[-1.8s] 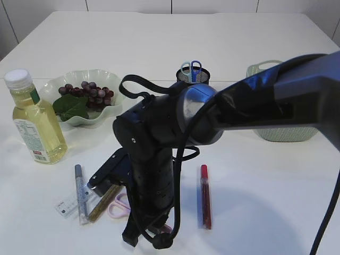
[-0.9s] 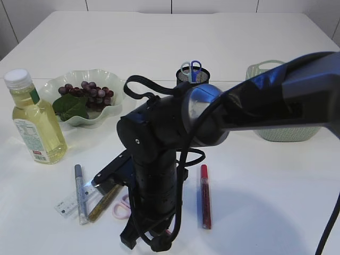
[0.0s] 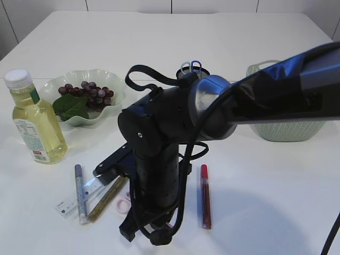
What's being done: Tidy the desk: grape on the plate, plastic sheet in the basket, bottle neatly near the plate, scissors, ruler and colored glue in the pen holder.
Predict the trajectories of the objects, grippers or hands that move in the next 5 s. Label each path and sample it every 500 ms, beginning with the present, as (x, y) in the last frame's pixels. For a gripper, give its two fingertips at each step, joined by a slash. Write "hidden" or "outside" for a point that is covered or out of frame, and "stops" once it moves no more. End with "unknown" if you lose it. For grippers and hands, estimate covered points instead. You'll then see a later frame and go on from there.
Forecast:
pink scissors: (143, 211) (145, 208) (149, 209) (151, 210) (152, 211) (153, 212) (155, 214) (157, 217) (157, 217) (160, 218) (155, 210)
robot's right gripper: (156, 228)/(163, 219) (156, 222)/(164, 214) (160, 223)/(168, 214) (164, 225)/(171, 216) (163, 225)/(171, 216) (165, 226)/(172, 217) (168, 229)/(175, 220) (169, 231)/(176, 222) (169, 231)/(176, 222) (171, 232)/(178, 223) (169, 227)/(176, 218)

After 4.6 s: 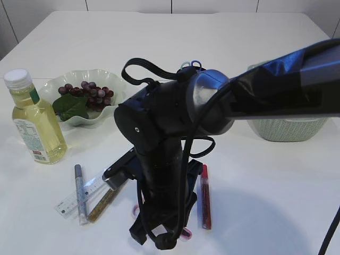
pink scissors: (160, 219) (154, 208) (153, 206) (153, 207) (152, 204) (149, 199) (149, 199) (151, 213) stops
robot's right gripper: (173, 233)/(180, 224) (165, 223)/(173, 214) (164, 221)/(171, 212) (165, 222)/(172, 213) (165, 222)/(172, 213) (159, 214)/(166, 205) (159, 214)/(166, 205) (164, 229)/(171, 220) (162, 231)/(173, 218) (159, 234)/(171, 220) (154, 230)/(165, 217)

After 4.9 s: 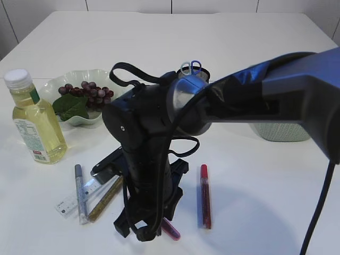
robot's right gripper: (155, 231)/(166, 217) (157, 225)/(168, 212) (155, 226)/(166, 213) (157, 227)/(168, 214) (160, 235)/(171, 221) (160, 237)/(173, 221) (158, 239)/(171, 223) (159, 236)/(171, 220) (160, 240)/(172, 224) stops

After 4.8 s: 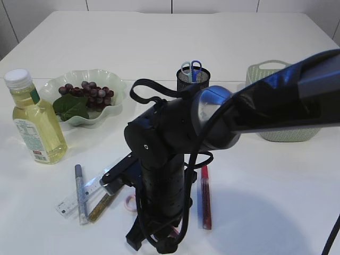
pink scissors: (151, 214) (149, 214) (147, 214) (146, 214) (148, 211) (148, 201) (147, 175) (150, 148) (153, 121) (153, 113) (152, 103)
robot's left gripper: outside outside outside outside outside outside outside outside (21, 10)/(40, 8) (63, 54)/(77, 49) (89, 53)/(101, 45)
robot's right gripper: (160, 240)/(172, 224) (160, 240)/(171, 226) (162, 238)/(168, 230) (163, 241)/(169, 233) (162, 236)/(168, 228) (165, 224)/(171, 217) (163, 196)/(170, 190) (166, 154)/(174, 149) (168, 144)/(175, 139) (170, 141)/(178, 135) (160, 130)/(168, 126)

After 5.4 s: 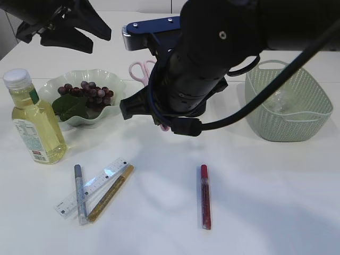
pink scissors: (151, 92) (147, 85) (142, 77) (138, 69) (137, 69) (134, 65) (132, 63) stops
robot's left gripper: (95, 47)/(110, 36) (103, 44)/(119, 31) (117, 43)/(132, 27) (133, 52)/(148, 37) (138, 52)/(150, 40) (140, 49)/(150, 39) (142, 46)/(148, 41) (144, 44)/(145, 43) stops
robot's right gripper: (157, 118)/(166, 115) (152, 110)/(161, 107) (146, 99)/(155, 97) (143, 95)/(153, 93) (142, 96)/(151, 94) (138, 92)/(148, 90) (135, 86)/(145, 84) (134, 86)/(144, 85) (134, 86)/(144, 85) (134, 86)/(145, 85) (131, 86)/(147, 84)

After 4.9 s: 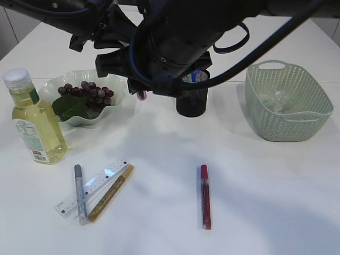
pink scissors: (131, 61) (131, 60) (129, 59) (125, 59) (123, 60) (130, 69) (138, 50) (162, 34) (193, 28) (195, 52) (194, 63)
robot's left gripper: (144, 44)/(145, 42) (143, 42)/(145, 41) (141, 39)/(142, 38) (136, 44)/(138, 43) (135, 43)/(137, 42) (142, 62)/(144, 63) (147, 37)/(149, 38) (171, 10)/(173, 11) (202, 10)/(204, 10) (203, 30)/(205, 30) (203, 37)/(205, 37)
robot's right gripper: (132, 86)/(147, 84) (133, 88)/(149, 87) (142, 99)/(160, 96) (191, 117)/(206, 109) (210, 119)/(224, 108) (211, 120)/(224, 108) (254, 108)/(268, 98) (331, 96)/outside outside outside outside

